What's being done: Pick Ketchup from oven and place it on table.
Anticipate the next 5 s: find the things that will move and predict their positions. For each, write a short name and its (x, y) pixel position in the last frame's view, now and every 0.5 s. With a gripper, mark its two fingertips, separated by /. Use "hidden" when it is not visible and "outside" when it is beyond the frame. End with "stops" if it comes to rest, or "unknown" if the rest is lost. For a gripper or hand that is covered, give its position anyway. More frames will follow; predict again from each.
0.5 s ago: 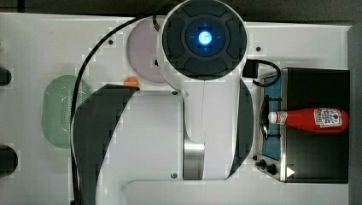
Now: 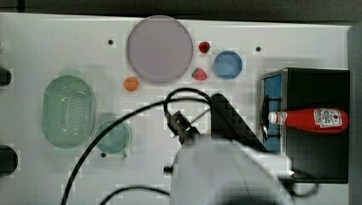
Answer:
red ketchup bottle: (312, 119) (312, 119) (312, 119) (311, 120) (311, 120) (311, 120) (312, 117) (313, 113) (313, 101) (260, 98) (189, 114)
gripper: (213, 165)/(185, 128) (254, 152)/(233, 112) (310, 137)/(304, 101) (332, 147)/(331, 114) (326, 134)/(327, 105) (330, 134)/(333, 107) (324, 132)/(327, 112) (334, 124)/(337, 104) (345, 112)/(343, 84) (293, 96)/(282, 66) (188, 99)/(172, 81)

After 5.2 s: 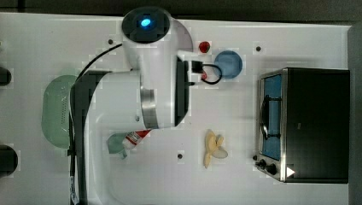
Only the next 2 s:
gripper: (174, 106)/(158, 91) (186, 126)/(173, 112) (198, 125)/(184, 107) (199, 124)/(184, 105) (203, 89)/(181, 58)

